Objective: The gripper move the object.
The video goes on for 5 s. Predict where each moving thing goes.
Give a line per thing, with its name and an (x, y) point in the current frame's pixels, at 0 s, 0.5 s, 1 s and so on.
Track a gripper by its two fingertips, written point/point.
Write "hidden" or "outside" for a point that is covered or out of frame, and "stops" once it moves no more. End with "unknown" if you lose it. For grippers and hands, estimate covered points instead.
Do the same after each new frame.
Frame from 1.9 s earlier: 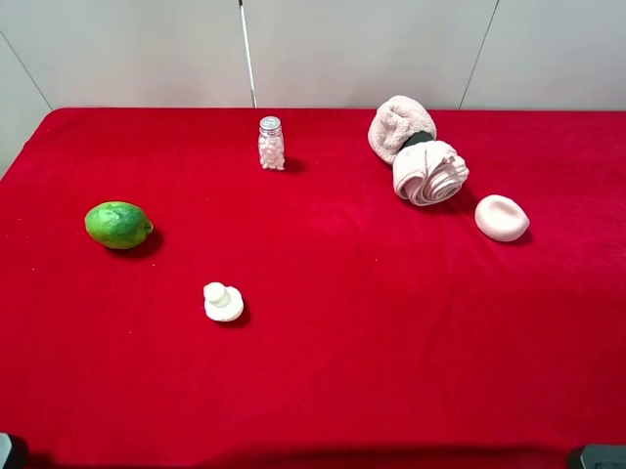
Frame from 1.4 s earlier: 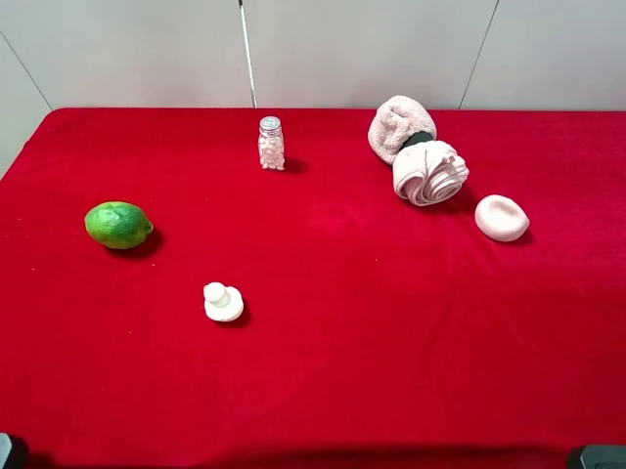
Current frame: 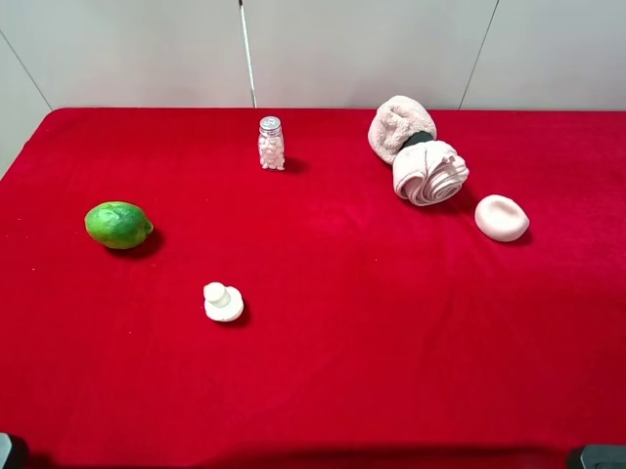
black robot gripper: outside outside outside (568, 178)/(616, 148) (544, 166)/(584, 135) (518, 169)/(548, 135) (505, 185)/(529, 151) (492, 201)/(514, 168) (487, 213)/(507, 179) (487, 221)/(504, 188) (486, 230)/(502, 196)

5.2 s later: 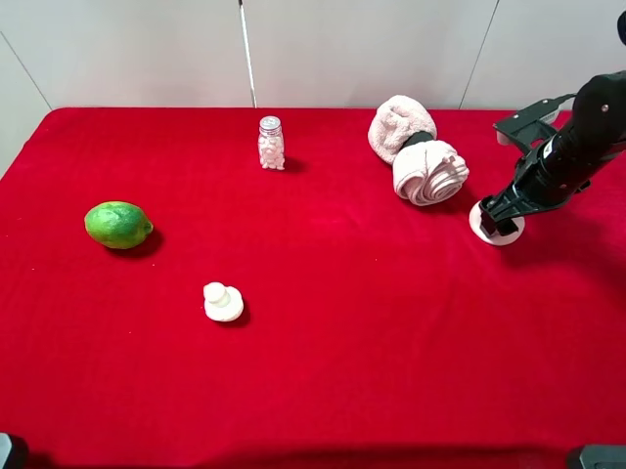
pink oval soap-like lump: (497, 221) (498, 220) (503, 215) (502, 212) (501, 211) (504, 205) (508, 194) (502, 187) (455, 199) (408, 211) (371, 210)
black robot gripper: (485, 234)/(501, 199) (485, 231)/(501, 199) (482, 223)/(504, 205) (480, 220)/(502, 205) (479, 217)/(501, 203) (482, 210)/(503, 196) (485, 200)/(507, 186) (479, 195)/(500, 180) (433, 213)/(453, 194) (388, 232)/(407, 209) (352, 238)/(370, 211)

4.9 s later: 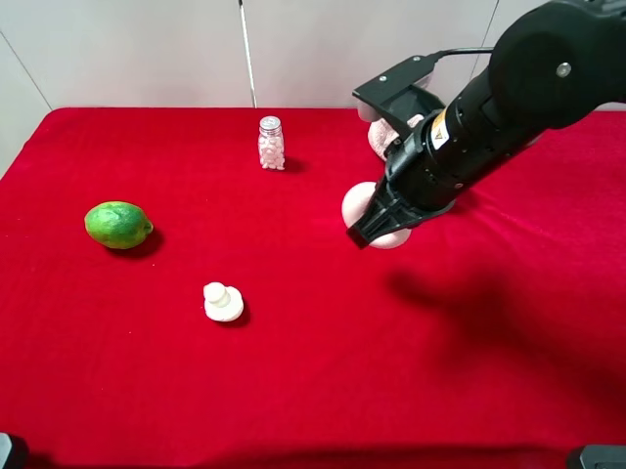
pink oval soap-like lump: (377, 215) (343, 186) (294, 166) (261, 172) (249, 199) (251, 214) (250, 219) (250, 222) (250, 223) (250, 231) (249, 233)
black robot gripper: (358, 243)/(376, 216) (319, 207)/(340, 186) (265, 183)/(290, 165) (228, 188)/(254, 171) (218, 216)/(243, 198) (222, 232)/(246, 213) (224, 240)/(246, 218) (225, 242)/(246, 221) (224, 244)/(246, 220) (228, 249)/(259, 210) (226, 243)/(261, 200)

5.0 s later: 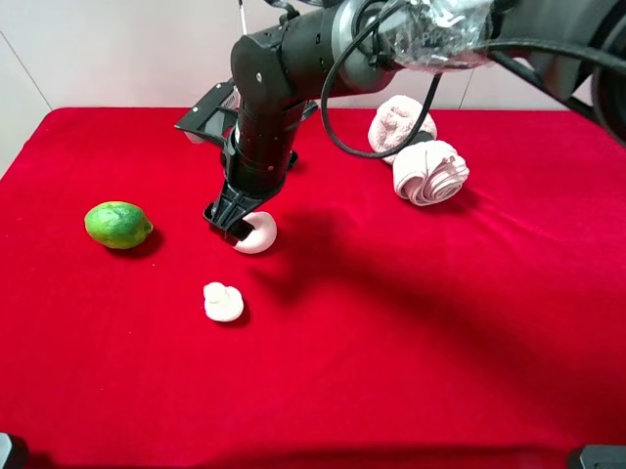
black robot gripper: (226, 242)/(261, 199) (235, 217)/(272, 173) (284, 193)/(323, 133) (360, 221)/(407, 148) (422, 284)/(466, 198) (483, 349)/(524, 250) (540, 395)/(579, 290) (576, 344)/(618, 264) outside outside outside

